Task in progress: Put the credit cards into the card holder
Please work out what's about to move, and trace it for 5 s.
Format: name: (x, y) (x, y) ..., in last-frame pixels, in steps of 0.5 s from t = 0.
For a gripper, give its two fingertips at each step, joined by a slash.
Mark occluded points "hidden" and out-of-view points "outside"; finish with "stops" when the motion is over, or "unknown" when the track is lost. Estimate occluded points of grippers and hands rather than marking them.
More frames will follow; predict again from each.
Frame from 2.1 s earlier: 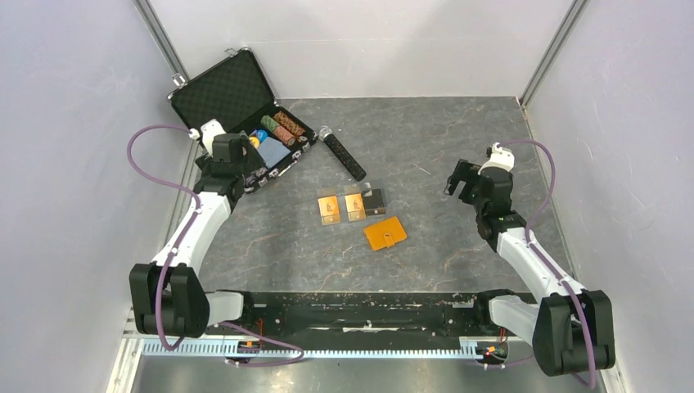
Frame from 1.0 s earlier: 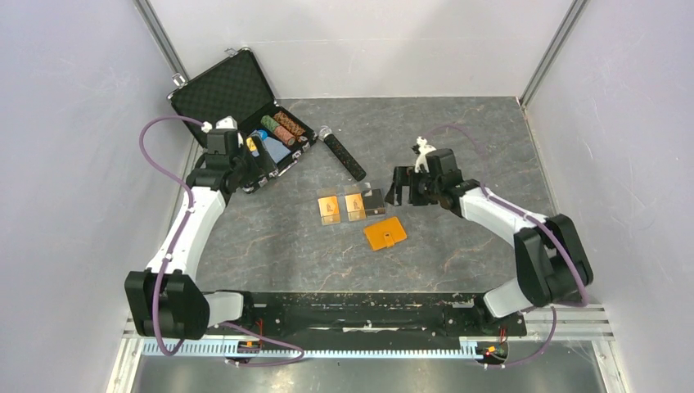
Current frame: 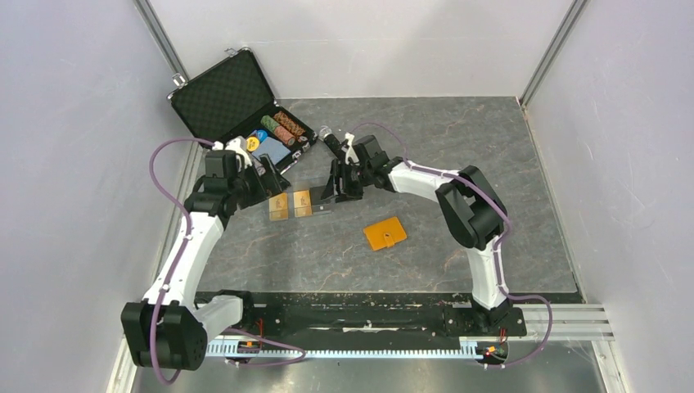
orange card holder: (385, 233) (385, 233) (385, 233) (384, 232) (380, 224) (375, 215) (371, 204) (371, 184) (368, 176) (368, 183) (368, 198)
robot's left gripper: (263, 194)/(288, 184) (309, 200)/(333, 196) (363, 208)/(385, 208) (361, 227)/(380, 226) (359, 233)/(376, 231) (369, 227)/(379, 223) (354, 211)/(372, 205) (340, 184)/(353, 177) (356, 192)/(362, 186) (358, 193)/(358, 193) (363, 213)/(363, 213)
robot's right gripper: (324, 197)/(337, 199) (382, 194)/(397, 200) (402, 228)/(414, 237) (389, 232)/(400, 241) (386, 213)/(397, 219) (384, 228)/(389, 231) (380, 210)/(380, 210) (380, 193)/(380, 193) (376, 184)/(376, 184) (376, 189)/(386, 196) (364, 196)/(383, 197)

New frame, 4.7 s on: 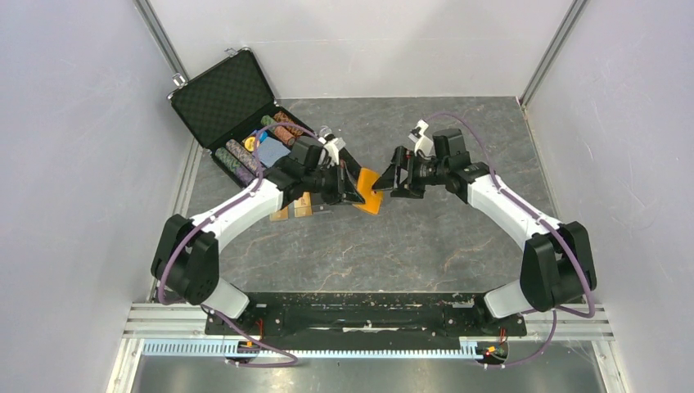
orange card holder: (369, 191) (367, 205) (366, 203) (366, 200) (367, 203) (367, 203) (364, 194) (368, 183) (365, 204) (361, 209) (362, 212)
robot's left gripper: (363, 201)/(363, 201) (360, 214)/(360, 214) (358, 215)/(358, 215) (360, 211)/(360, 211) (361, 213)/(361, 213) (361, 213)/(361, 213) (352, 211)/(365, 210) (323, 176)/(351, 180) (336, 184)/(356, 205) (350, 181)/(368, 202) (360, 193)/(361, 194)
robot's right gripper: (373, 188)/(390, 194) (370, 204)/(387, 205) (380, 211)/(388, 210) (395, 210)/(415, 211) (371, 204)/(388, 205) (378, 209)/(385, 209) (379, 209)/(379, 209) (372, 178)/(372, 178) (369, 190)/(369, 190) stops

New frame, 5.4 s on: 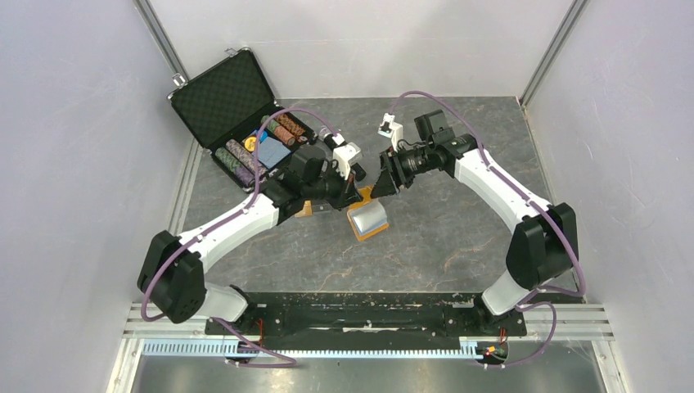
orange card holder: (367, 213) (374, 212) (367, 198) (363, 189) (364, 188) (365, 190) (366, 193) (367, 194) stops
robot's left gripper: (362, 196)/(362, 196) (366, 195)/(366, 195) (347, 176)/(366, 187) (341, 179)/(357, 180) (345, 187)/(355, 187) (344, 187)/(355, 187) (343, 195)/(355, 195) (348, 198)/(353, 198) (347, 194)/(354, 195) (350, 197)/(359, 198) (359, 202)/(364, 203)
robot's right gripper: (372, 194)/(378, 189) (379, 199)/(387, 189) (377, 184)/(377, 184) (377, 178)/(377, 178) (377, 178)/(377, 178) (378, 182)/(378, 182) (378, 185)/(378, 185) stops

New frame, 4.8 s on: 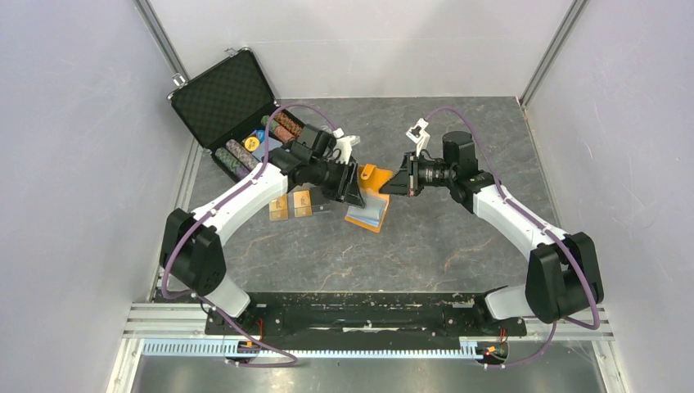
robot's left gripper: (357, 203)/(364, 205) (358, 197)/(366, 199) (348, 200)/(358, 202) (352, 206)/(358, 207) (354, 197)/(359, 197) (359, 182)/(364, 180) (351, 187)/(359, 184) (351, 217)/(360, 214) (350, 214)/(358, 213) (351, 216)/(361, 216) (355, 218)/(360, 219)

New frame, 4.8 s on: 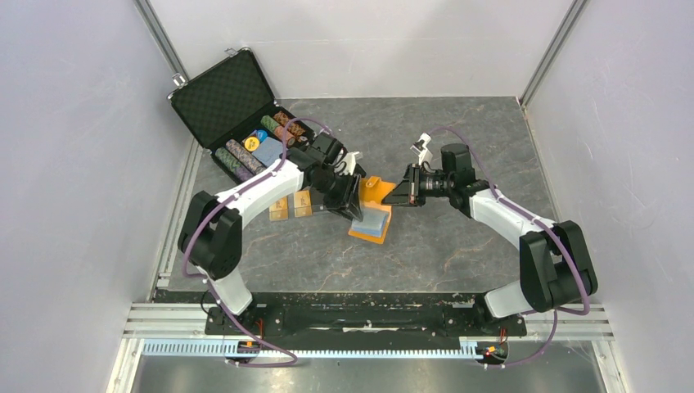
robot's left gripper: (355, 218)/(362, 219) (353, 217)/(362, 218) (355, 215)/(361, 216) (363, 205)/(373, 205) (360, 202)/(372, 201) (356, 201)/(370, 200) (364, 199)/(371, 198) (367, 188)/(368, 187) (361, 187)/(363, 186) (363, 180)/(365, 180) (352, 178)/(360, 175)

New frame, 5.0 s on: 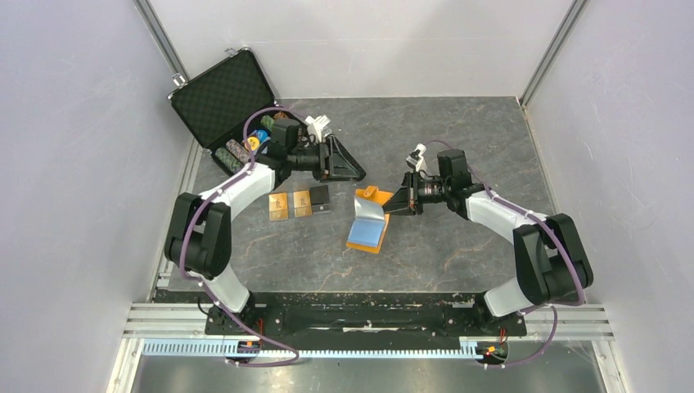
orange card holder: (370, 219) (370, 218) (369, 216) (368, 213) (365, 212) (355, 216) (359, 220) (366, 219) (381, 209) (384, 215) (392, 235)
robot's left gripper: (349, 177)/(358, 174) (341, 203)/(350, 198) (358, 206)/(365, 203) (366, 192)/(368, 190) (367, 181)/(367, 181) (360, 186)/(360, 186) (367, 193)/(367, 193) (352, 181)/(367, 180) (315, 161)/(338, 162) (325, 171)/(346, 170) (324, 172)/(345, 170)
robot's right gripper: (380, 211)/(380, 211) (381, 209)/(381, 209) (380, 205)/(380, 205) (379, 202)/(379, 202) (380, 202)/(386, 210) (388, 193)/(401, 197) (365, 205)/(373, 203) (367, 207)/(367, 207) (390, 191)/(390, 191) (392, 204)/(392, 204) (405, 230)/(407, 232)

